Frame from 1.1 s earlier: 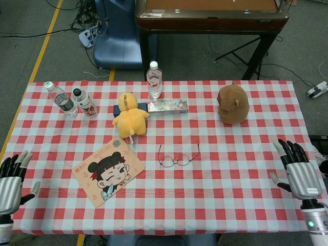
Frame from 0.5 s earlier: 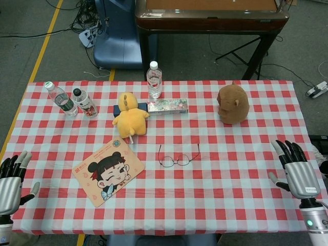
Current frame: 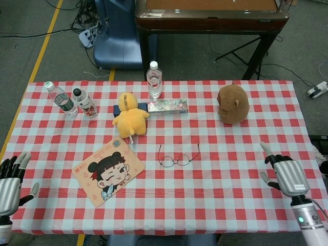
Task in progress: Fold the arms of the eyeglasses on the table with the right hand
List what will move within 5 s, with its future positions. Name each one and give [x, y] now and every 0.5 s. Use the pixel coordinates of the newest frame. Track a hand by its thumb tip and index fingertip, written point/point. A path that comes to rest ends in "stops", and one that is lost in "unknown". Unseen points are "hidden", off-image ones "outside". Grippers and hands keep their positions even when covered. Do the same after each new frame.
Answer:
left robot hand: [37, 184]/[29, 154] [36, 185]/[29, 155] [34, 185]/[26, 156] [31, 186]/[23, 157] [29, 186]/[21, 158] [28, 188]/[19, 159] [26, 189]/[17, 160] [28, 189]/[18, 160] [26, 189]/[17, 160] [24, 190]/[15, 161] [23, 191]/[15, 162]
right robot hand: [262, 173]/[261, 143] [247, 173]/[240, 149] [227, 176]/[216, 156] [209, 173]/[197, 155] [200, 171]/[187, 152] [195, 175]/[180, 156] [185, 175]/[170, 159] [189, 167]/[177, 149] [181, 169]/[166, 152] [172, 172]/[156, 155] [172, 166]/[155, 148]

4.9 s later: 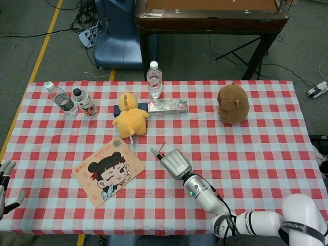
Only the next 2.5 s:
thin-framed eyeglasses: [172, 160] [178, 159] [182, 161] stops
right robot hand: [169, 166]/[151, 149] [182, 164]/[168, 143] [195, 170]/[180, 149] [194, 174]/[181, 156] [197, 173]/[184, 154] [215, 161]/[204, 141]

